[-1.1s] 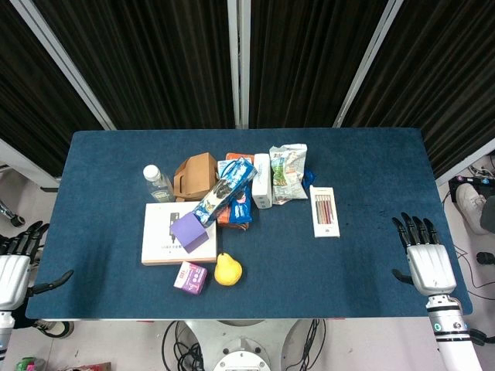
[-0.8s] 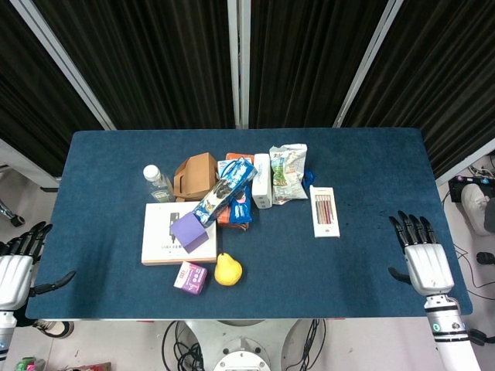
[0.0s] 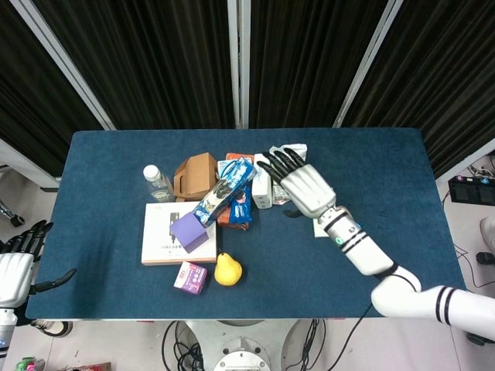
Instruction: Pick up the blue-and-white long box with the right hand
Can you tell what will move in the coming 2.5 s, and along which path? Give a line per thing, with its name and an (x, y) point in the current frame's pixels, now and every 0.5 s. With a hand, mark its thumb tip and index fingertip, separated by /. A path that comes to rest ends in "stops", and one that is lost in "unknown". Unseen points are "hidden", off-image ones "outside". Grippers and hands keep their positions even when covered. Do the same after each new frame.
blue-and-white long box: (224, 192) (224, 192) (224, 192) (225, 192) (225, 187) (256, 165)
left robot hand: (76, 270)/(53, 223) (73, 271)/(50, 225) (63, 274)/(38, 229) (63, 273)/(38, 228) (64, 272)/(39, 227) (73, 271)/(49, 225)
right robot hand: (284, 213)/(258, 163) (234, 207)/(201, 167) (230, 204)/(203, 169) (227, 201)/(214, 180) (233, 197)/(221, 175) (262, 178)/(268, 154)

